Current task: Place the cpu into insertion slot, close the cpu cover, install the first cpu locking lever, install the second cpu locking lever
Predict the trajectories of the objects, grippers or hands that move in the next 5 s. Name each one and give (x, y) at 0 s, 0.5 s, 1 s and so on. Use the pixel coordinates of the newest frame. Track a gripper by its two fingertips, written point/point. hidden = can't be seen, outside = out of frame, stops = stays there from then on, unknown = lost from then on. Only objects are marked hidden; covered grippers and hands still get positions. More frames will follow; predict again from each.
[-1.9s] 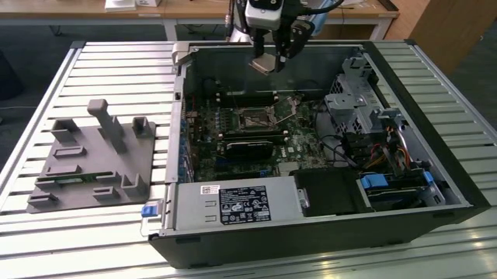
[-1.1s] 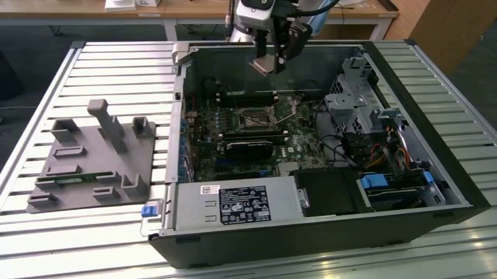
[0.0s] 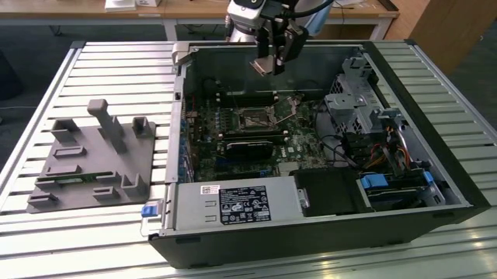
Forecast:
gripper: (276, 78)/(263, 65) (276, 79)/(264, 65) (276, 80)/(265, 66) (275, 81)/(265, 66) (275, 81)/(266, 66) (275, 82)/(267, 67) (274, 82)/(267, 67) (274, 83)/(268, 68) (273, 83)/(268, 68) (272, 86)/(267, 71) (271, 89)/(267, 74)

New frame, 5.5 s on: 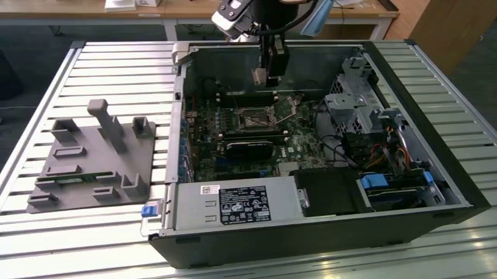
silver CPU chip: (266, 76) (265, 78) (265, 79) (264, 81) (264, 82) (264, 83) stops
gripper: (270, 91)/(266, 76) (270, 94)/(266, 78) (270, 94)/(266, 79) (270, 96)/(266, 80) (269, 97)/(265, 82) (269, 97)/(265, 82) (269, 98)/(265, 83) stops

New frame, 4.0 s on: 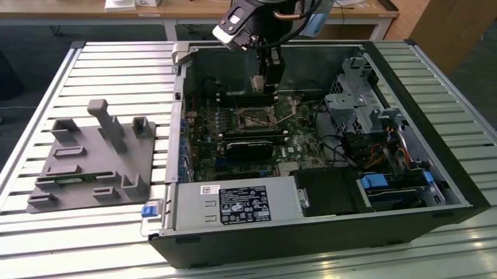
silver CPU chip: (263, 83) (263, 84) (262, 86) (262, 88) (261, 90) (261, 92) (260, 95) (260, 97) (260, 98) (259, 100) (259, 102)
gripper: (268, 97)/(264, 82) (267, 98)/(263, 84) (266, 100)/(262, 85) (265, 101)/(261, 87) (265, 102)/(261, 88) (264, 105)/(260, 91) (264, 108)/(260, 93) (263, 111)/(260, 97) (263, 112)/(260, 98) (263, 113)/(259, 100) (262, 116)/(258, 103)

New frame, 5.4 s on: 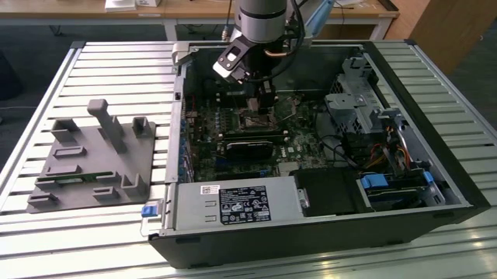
silver CPU chip: (259, 104) (259, 106) (259, 107) (259, 109) (258, 111) (258, 112) (258, 113) stops
gripper: (262, 118)/(258, 104) (262, 119)/(258, 106) (261, 120)/(258, 106) (261, 122)/(258, 108) (261, 124)/(257, 110) (260, 125)/(257, 112) (259, 127)/(256, 113) stops

